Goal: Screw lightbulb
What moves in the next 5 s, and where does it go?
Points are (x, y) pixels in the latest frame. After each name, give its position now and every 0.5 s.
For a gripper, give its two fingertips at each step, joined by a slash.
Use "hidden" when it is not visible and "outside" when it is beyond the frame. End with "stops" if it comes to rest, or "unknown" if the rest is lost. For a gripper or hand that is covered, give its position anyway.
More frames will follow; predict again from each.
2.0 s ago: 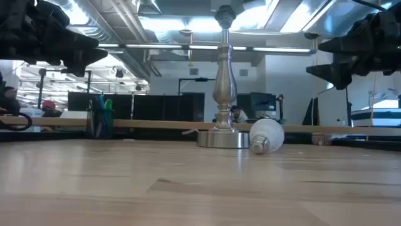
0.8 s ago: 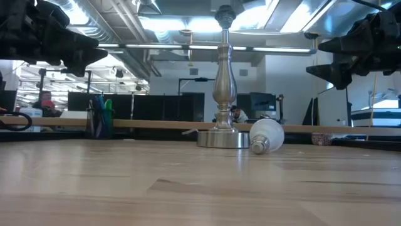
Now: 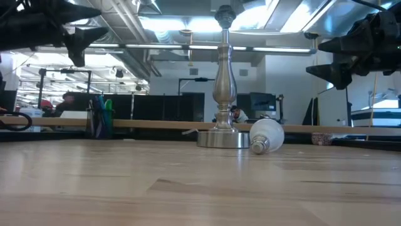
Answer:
white lightbulb: (267, 136) (267, 136) (267, 136) (267, 136) (267, 136) (267, 136) (267, 136) (269, 136) (280, 136) (295, 137) (305, 136)
left gripper: (108, 30)/(101, 12) (110, 30)/(104, 13) (145, 21)/(153, 13) (181, 12)/(202, 13) (215, 14)/(245, 19) (239, 62)/(266, 50) (250, 98)/(276, 85) (250, 126)/(279, 119) (248, 146)/(276, 145) (264, 149)/(278, 149) (272, 143)/(281, 144)
right gripper: (306, 69)/(318, 46) (306, 69)/(318, 46) (306, 69)/(318, 46) (306, 69)/(318, 46) (306, 69)/(319, 46) (307, 68)/(328, 44) (311, 88)/(337, 65) (314, 116)/(339, 100) (304, 123)/(314, 124) (304, 118)/(312, 122) (305, 118)/(314, 122)

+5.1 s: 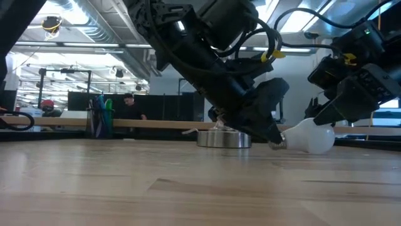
white lightbulb: (306, 136) (307, 136) hidden hidden hidden hidden hidden hidden hidden (266, 3) (258, 7)
left gripper: (273, 142)/(281, 143) (283, 151)/(293, 152) (280, 118)/(289, 117) (273, 74)/(281, 72) (266, 31)/(274, 27) (249, 0)/(257, 0) (246, 0)/(256, 0) (248, 0)/(261, 0) (249, 0)/(261, 0) outside outside
right gripper: (305, 119)/(314, 122) (305, 121)/(320, 124) (301, 104)/(317, 96) (296, 84)/(312, 59) (291, 63)/(308, 23) (269, 25)/(289, 0) (255, 2)/(274, 0) (257, 0)/(270, 0) (258, 0)/(267, 0) (252, 0)/(262, 0) (241, 7)/(255, 0)

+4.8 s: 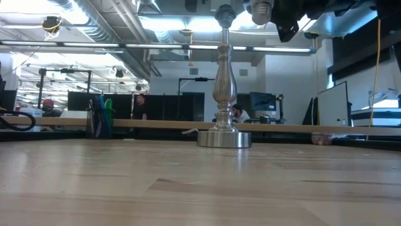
white lightbulb: (261, 6) (252, 8) (249, 11) (247, 12) (243, 4) hidden hidden hidden hidden hidden hidden
silver metal lamp: (224, 91) (224, 91) (224, 91) (224, 91) (224, 91) (224, 91) (224, 91) (224, 91) (233, 84) stops
right gripper: (244, 5)/(258, 0) (237, 9)/(250, 0) (233, 12)/(247, 0) (232, 13)/(245, 1) (241, 11)/(248, 0) (262, 6)/(271, 0) (242, 46)/(248, 51) (223, 60)/(220, 62) (226, 35)/(221, 31) (225, 32)/(221, 27) (224, 33)/(219, 29)

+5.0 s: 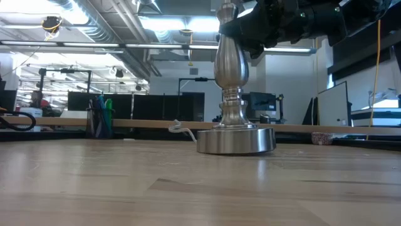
silver metal lamp: (233, 83) (233, 83) (242, 83) (276, 85) (299, 84) (277, 85) (263, 86) (254, 86) (249, 86) (251, 86) (278, 86)
right gripper: (224, 33)/(219, 29) (223, 34)/(218, 31) (232, 23)/(228, 20) (254, 0)/(256, 0) (269, 0)/(277, 0) (256, 0)/(260, 0) (257, 0)/(260, 0) (255, 14)/(258, 4) (245, 13)/(243, 3) (242, 8)/(237, 2) outside

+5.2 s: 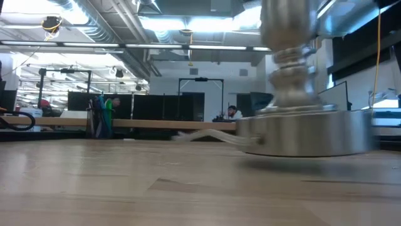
silver metal lamp: (296, 86) (311, 95) (302, 93) (303, 94) (303, 93) (302, 91) (298, 89) (319, 90) (341, 94) (322, 93) (321, 92)

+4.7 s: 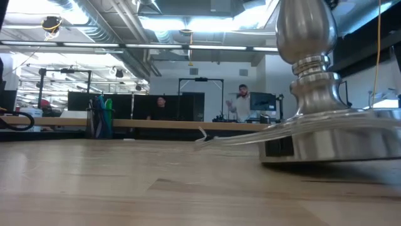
silver metal lamp: (320, 92) (321, 92) (320, 93) (324, 94) (342, 94) (334, 91) (336, 92) (329, 92) (309, 94) (305, 93) (311, 91)

